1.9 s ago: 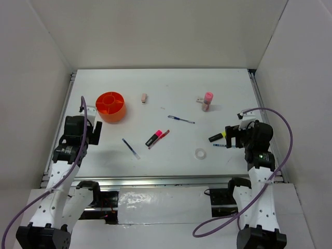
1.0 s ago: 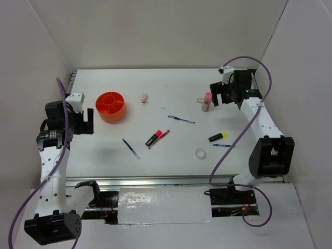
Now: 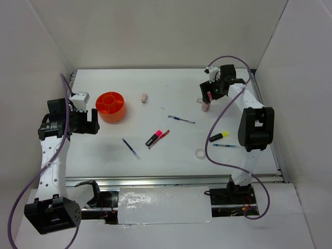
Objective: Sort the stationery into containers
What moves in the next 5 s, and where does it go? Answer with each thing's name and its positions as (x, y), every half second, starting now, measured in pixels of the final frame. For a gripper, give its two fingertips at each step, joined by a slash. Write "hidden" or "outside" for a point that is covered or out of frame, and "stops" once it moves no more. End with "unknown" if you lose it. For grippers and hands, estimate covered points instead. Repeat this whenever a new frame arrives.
clear tube with pink cap: (207, 102) (202, 102) (179, 87) (139, 89) (135, 114) (136, 122) stops
robot's left gripper: (81, 124)/(98, 126) (80, 125)/(98, 127) (81, 127)/(99, 128) (77, 126)/(94, 125) (80, 121)/(97, 122) (80, 121)/(97, 123) (80, 121)/(98, 123) (92, 116)/(107, 121) (123, 115)/(135, 123) (129, 117)/(139, 124) (131, 118)/(138, 122)
robot's right gripper: (203, 101)/(215, 95) (204, 100)/(211, 97) (179, 85)/(184, 79) (131, 92)/(134, 84) (131, 120)/(134, 112) (133, 125)/(136, 118) (133, 130)/(138, 119) (136, 111)/(144, 97) (184, 104)/(196, 96) (193, 108)/(205, 101) (193, 111)/(206, 105)

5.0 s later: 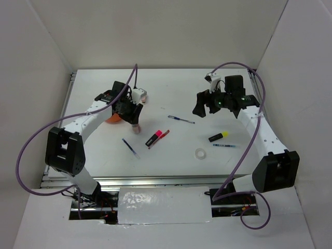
clear tube with pink cap: (135, 125) (122, 103) (94, 91) (99, 94) (105, 94) (106, 95) (108, 98) (109, 102) stops
robot's left gripper: (131, 118)/(138, 122) (113, 87)/(120, 91) (88, 87)/(97, 88) (93, 89)/(101, 91) (100, 89)/(108, 91) (101, 90)/(109, 92) (104, 95)/(111, 97) (105, 97)/(115, 100) (130, 99)/(133, 105) (135, 144)/(134, 149) (137, 148)/(135, 151)
robot's right gripper: (193, 111)/(206, 105) (196, 115)/(208, 109) (197, 118)/(210, 112) (197, 119)/(210, 113) (198, 120)/(210, 115) (198, 120)/(210, 115) (199, 120)/(211, 115) (202, 121)/(214, 116) (205, 122)/(217, 117) (206, 123)/(219, 118) (207, 123)/(220, 118)

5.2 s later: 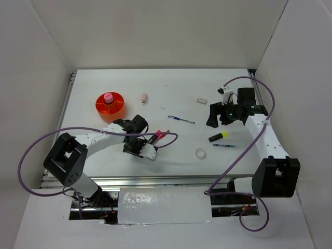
dark blue pen with clear cap: hidden hidden (130, 128) (125, 98) (119, 97) (119, 100) (119, 105) (120, 106) (120, 106) hidden hidden
clear ballpoint pen with blue grip: (181, 119) (181, 119) (181, 119) (181, 119) (181, 119) (181, 119) (181, 119) (181, 119) (181, 119) (180, 117) (172, 112)
robot's left gripper: (135, 149)/(133, 153) (133, 150)/(132, 153) (144, 133)/(144, 135) (126, 94)/(127, 95) (121, 90)/(122, 91) (120, 99)/(121, 100) (116, 93)/(122, 99) (116, 87)/(124, 96) (116, 96)/(124, 104) (119, 100)/(127, 106) (129, 99)/(137, 101)
robot's right gripper: (207, 123)/(219, 119) (208, 123)/(220, 119) (208, 123)/(220, 119) (207, 124)/(219, 120) (207, 124)/(219, 120) (207, 124)/(219, 121) (198, 117)/(207, 113) (185, 116)/(191, 113) (182, 121)/(186, 117) (186, 119)/(186, 119) (173, 106)/(173, 106)

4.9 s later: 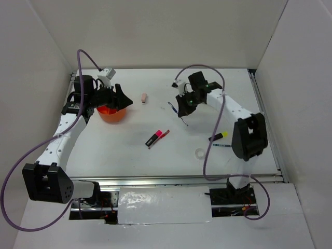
clear ballpoint pen with blue grip: (178, 114) (157, 108) (153, 111) (143, 108) (113, 100) (110, 101) (112, 92) (117, 92) (121, 99) (122, 103) (122, 103)
robot's left gripper: (125, 99)/(133, 101) (140, 98)/(145, 99) (144, 96)/(148, 96) (138, 91)/(139, 91) (115, 89)/(116, 89) (116, 92)/(117, 93) (117, 78)/(118, 78) (120, 82)/(122, 83) (123, 94)/(124, 95) (129, 93)/(136, 99) (165, 122)/(168, 126)
robot's right gripper: (179, 116)/(179, 116) (158, 110)/(158, 110) (153, 113)/(153, 113) (150, 114)/(157, 107) (165, 115)/(173, 109) (168, 116)/(176, 110) (169, 117)/(177, 112) (170, 117)/(178, 112) (171, 118)/(179, 113) (179, 117)/(188, 114) (208, 111)/(218, 112)

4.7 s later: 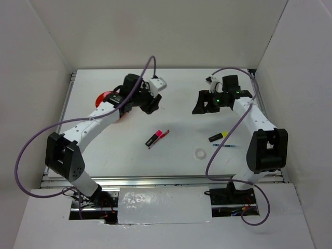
red pen: (159, 139) (159, 139) (159, 139) (161, 138) (153, 119) (121, 87) (116, 92) (118, 97) (120, 102) stops
robot's left gripper: (153, 102)/(158, 108) (165, 127)/(169, 131) (166, 131)/(169, 135) (167, 133)/(168, 134) (178, 113)/(179, 114) (125, 78)/(126, 79) (119, 79)/(120, 79) (122, 86)/(123, 87) (120, 88)/(126, 92) (132, 81)/(137, 87) (137, 87)/(142, 93)
robot's right gripper: (192, 112)/(202, 111) (211, 113)/(221, 115) (212, 113)/(221, 115) (212, 114)/(221, 116) (212, 113)/(221, 115) (209, 114)/(218, 116) (209, 114)/(218, 116) (209, 114)/(218, 116) (213, 120)/(223, 120) (230, 134)/(237, 131) (225, 147)/(229, 142)

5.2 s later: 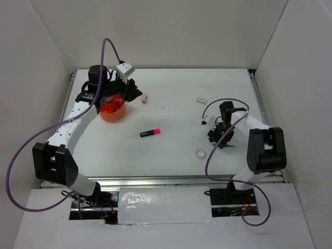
teal patterned pen: (227, 146) (227, 148) (210, 121) (192, 131) (186, 134) (186, 136) (186, 138) (162, 114) (132, 88) (124, 93) (119, 94)
robot's left gripper: (137, 87)/(142, 93) (138, 87)/(143, 92) (152, 88)/(156, 95) (177, 135)/(174, 143) (188, 143)/(183, 151) (195, 144)/(189, 151) (197, 145)/(196, 146) (195, 102)/(195, 105) (140, 81)/(141, 82) (130, 85)/(131, 86) (125, 84)/(126, 86)
robot's right gripper: (220, 148)/(224, 142) (220, 145)/(221, 145) (207, 115)/(207, 115) (187, 126)/(187, 126) (182, 128)/(182, 128) (182, 130)/(182, 130) (182, 128)/(183, 132) (214, 104)/(217, 107) (213, 111)/(217, 115) stops

